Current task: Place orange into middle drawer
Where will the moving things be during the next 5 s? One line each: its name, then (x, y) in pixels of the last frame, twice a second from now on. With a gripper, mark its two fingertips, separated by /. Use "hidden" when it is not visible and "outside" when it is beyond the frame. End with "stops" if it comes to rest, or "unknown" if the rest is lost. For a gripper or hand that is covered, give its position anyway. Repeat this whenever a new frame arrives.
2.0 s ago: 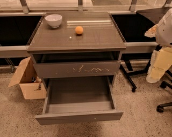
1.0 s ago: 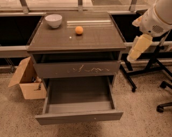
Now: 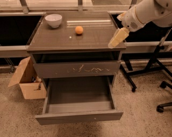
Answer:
white gripper with yellow fingers: (110, 47)/(117, 17) (98, 40)/(106, 14) (93, 37)/(102, 13) (87, 37)/(98, 15) (81, 35)/(93, 16) (77, 36)/(90, 19) (75, 36)/(89, 21) (73, 37)/(87, 23) (73, 34)/(82, 25) (74, 31)/(78, 26) (76, 28)/(79, 23)

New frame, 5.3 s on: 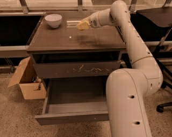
orange: (82, 26) (80, 30) (79, 33) (79, 34) (77, 47) (75, 55) (74, 66) (73, 79) (72, 93) (72, 95) (73, 98)
white gripper with yellow fingers: (77, 27)/(80, 22) (75, 31)/(79, 26) (75, 34)/(78, 28) (74, 36)/(78, 29) (71, 51)/(74, 42) (70, 58)/(72, 49) (69, 70)/(71, 61) (69, 83)/(70, 75) (68, 97)/(69, 89) (68, 99)/(70, 91) (69, 101)/(71, 93)

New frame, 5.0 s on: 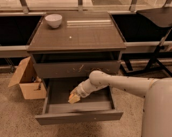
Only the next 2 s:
white gripper with yellow fingers: (69, 101)/(71, 93) (70, 101)/(72, 93) (71, 99)/(73, 91) (71, 99)/(75, 89) (72, 101)/(79, 86)

